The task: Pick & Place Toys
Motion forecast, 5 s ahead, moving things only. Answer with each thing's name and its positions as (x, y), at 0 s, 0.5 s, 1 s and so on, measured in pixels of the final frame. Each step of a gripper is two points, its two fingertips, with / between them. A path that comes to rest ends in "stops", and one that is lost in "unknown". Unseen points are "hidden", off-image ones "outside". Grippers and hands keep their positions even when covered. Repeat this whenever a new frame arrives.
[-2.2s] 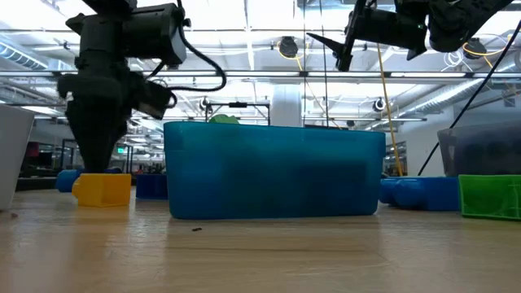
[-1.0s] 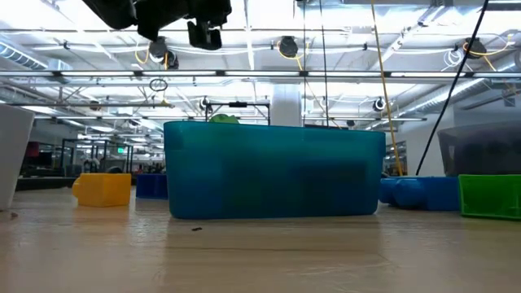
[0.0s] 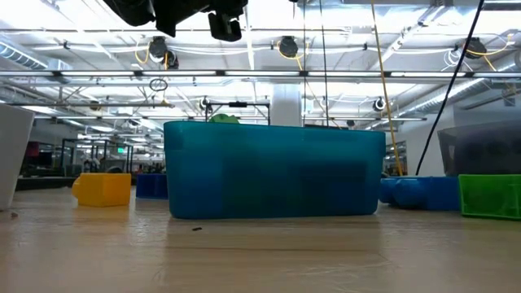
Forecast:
light blue toy block: hidden hidden hidden (307, 50) (280, 123) (263, 165) (259, 172) stops
robot's left gripper: outside outside outside outside outside outside outside outside (166, 58)/(159, 43) (144, 149)/(138, 147) (153, 166)/(140, 170)
robot's right gripper: outside outside outside (310, 15)/(310, 15) (276, 108)/(276, 108) (264, 138)/(267, 144) (222, 63)/(229, 92) outside outside outside/(286, 16) (298, 29)/(298, 53)

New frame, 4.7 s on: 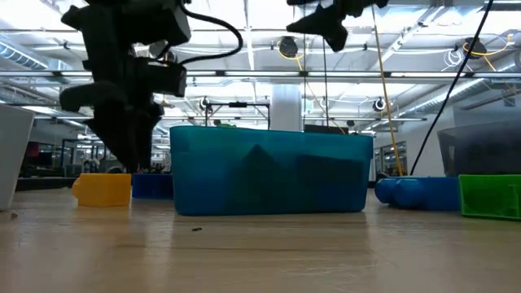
dark blue toy block: (154, 186) (154, 186) (154, 186) (154, 186) (154, 186) (160, 184) (173, 110) (208, 59) (238, 80) (268, 101) (227, 98)
robot's left gripper: (148, 165)/(137, 169) (163, 164)/(149, 169) (178, 164)/(163, 165) (178, 174)/(158, 175) (174, 192)/(153, 197) (172, 191)/(165, 193) (173, 130)/(175, 123) (224, 52)/(228, 28) (257, 94)/(264, 71) (264, 125)/(271, 101) (233, 128)/(232, 104)
robot's right gripper: (289, 3)/(289, 27) (296, 30)/(297, 55) (293, 24)/(293, 50) (293, 24)/(293, 50) (293, 25)/(294, 51) (294, 24)/(294, 50) (294, 19)/(294, 47) (288, 18)/(290, 45) (343, 40)/(346, 60) (358, 46)/(362, 65) (355, 66)/(359, 85)

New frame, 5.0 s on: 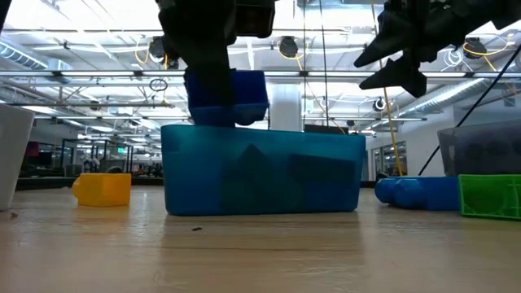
dark blue toy block: (227, 98) (236, 108) (224, 102) (239, 121) stops
robot's left gripper: (233, 128)/(232, 104) (235, 131)/(238, 105) (226, 110)/(227, 80) (224, 36)/outside outside outside outside stops
robot's right gripper: (355, 66)/(359, 85) (357, 63)/(361, 84) (357, 63)/(361, 84) (350, 41)/(351, 65) outside (372, 19)/(366, 39) (393, 132)/(401, 142) (399, 163)/(415, 176) (399, 174)/(409, 183) (390, 175)/(392, 177) (321, 69)/(321, 69)

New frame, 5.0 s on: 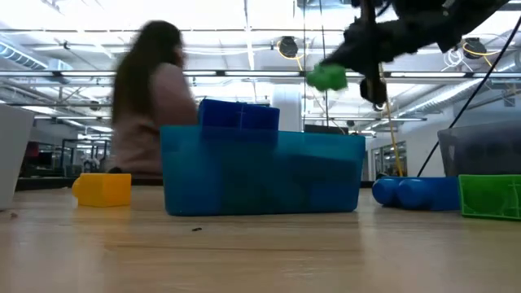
green toy block: (327, 78) (328, 93) (328, 108) (329, 118) (319, 131) stops
robot's left gripper: outside outside outside outside outside outside outside outside (233, 34)/outside (233, 90)/(230, 71) (233, 93)/(234, 70)
robot's right gripper: (321, 69)/(321, 69) (314, 53)/(314, 53) (312, 91)/(312, 91) (314, 88)/(315, 98) (274, 8)/(273, 30) outside outside outside (290, 22)/(294, 31) (287, 36)/(292, 47) (287, 36)/(292, 46)

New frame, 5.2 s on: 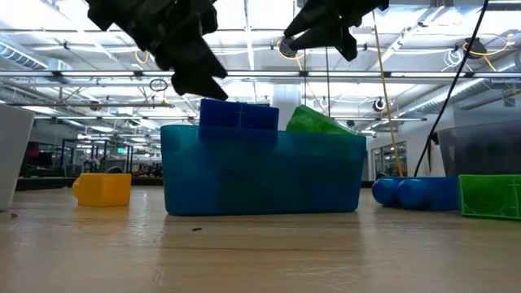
robot's left gripper: (229, 96)/(229, 73) (222, 110)/(217, 92) (224, 137)/(222, 126) (226, 145)/(225, 137) (227, 145)/(225, 136) (217, 153)/(212, 146) (215, 167)/(211, 160) (215, 167)/(210, 161) (215, 166)/(212, 163) (221, 149)/(223, 144) (228, 62)/(235, 47)
robot's right gripper: (287, 36)/(292, 46) (287, 36)/(292, 46) (288, 36)/(292, 47) (290, 40)/(294, 50) (290, 40)/(294, 50) (290, 40)/(294, 50) (290, 40)/(294, 50) (290, 40)/(294, 50) (290, 40)/(294, 50) (290, 40)/(294, 50) (274, 5)/(278, 18)

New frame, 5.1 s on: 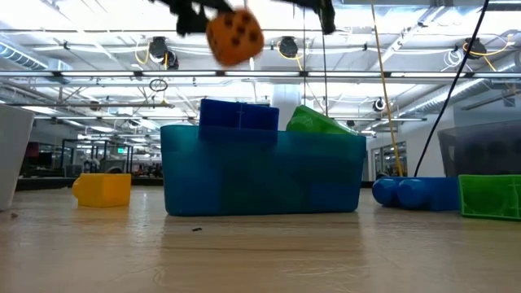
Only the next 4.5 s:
robot's left gripper: (229, 40)/(236, 22) outside outside outside outside outside outside outside outside outside
robot's right gripper: outside/(273, 1) outside outside outside outside outside outside outside outside outside

